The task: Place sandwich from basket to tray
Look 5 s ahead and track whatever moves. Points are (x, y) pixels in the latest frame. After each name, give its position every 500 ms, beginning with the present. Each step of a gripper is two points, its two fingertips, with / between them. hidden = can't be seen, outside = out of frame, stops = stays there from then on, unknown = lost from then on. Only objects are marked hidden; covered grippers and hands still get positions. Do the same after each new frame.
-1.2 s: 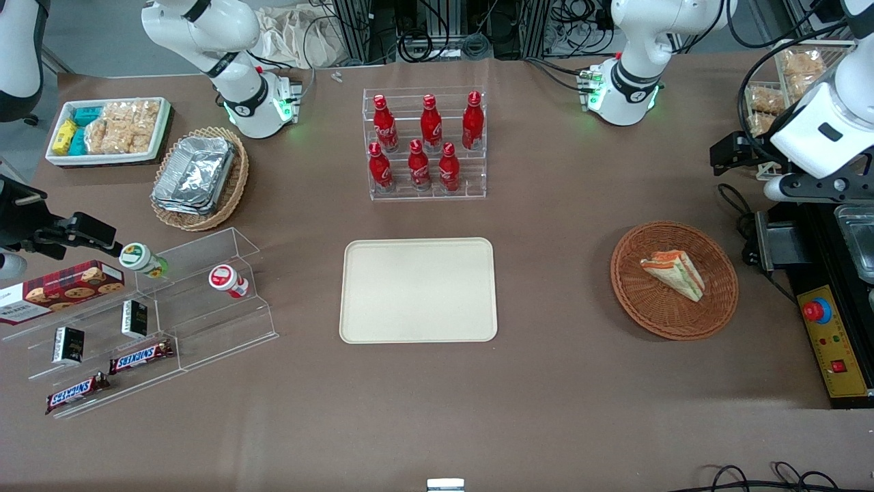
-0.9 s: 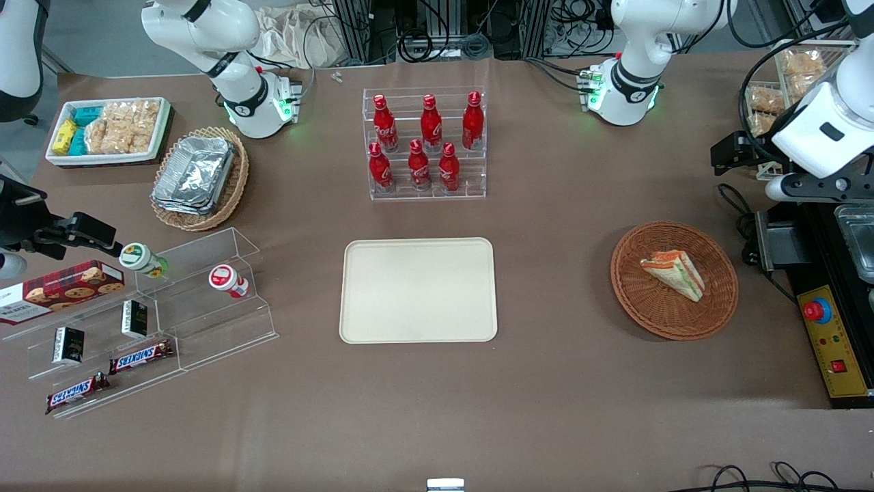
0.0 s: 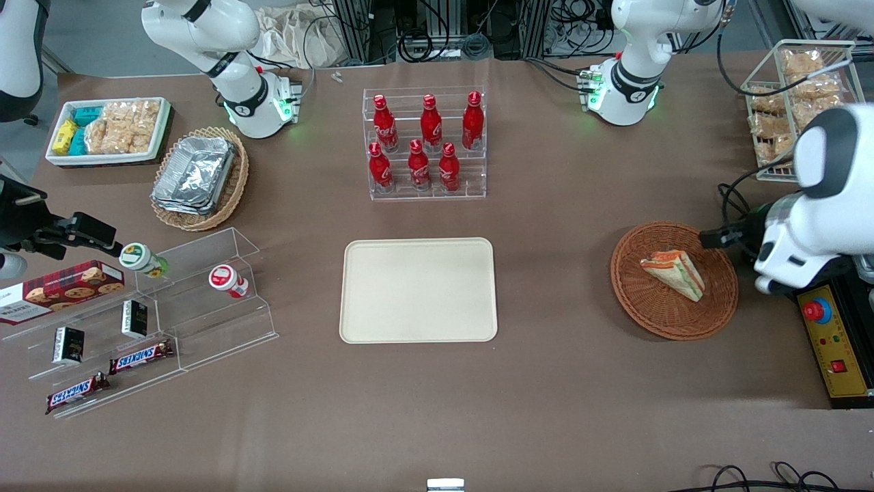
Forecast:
triangular sandwich: (675, 273) (675, 273) (675, 273) (675, 273) (624, 264) (566, 254) (527, 257) (498, 269) (475, 277) stops
gripper: (704, 238)/(749, 222) (673, 275)/(703, 248) (665, 279)/(689, 250) (670, 274)/(682, 258) (677, 245)/(684, 238) (573, 227)/(581, 223) (496, 237)/(504, 236) (468, 259)/(476, 258) (465, 268)/(482, 268) (456, 274)/(493, 271) (523, 246)/(570, 241)

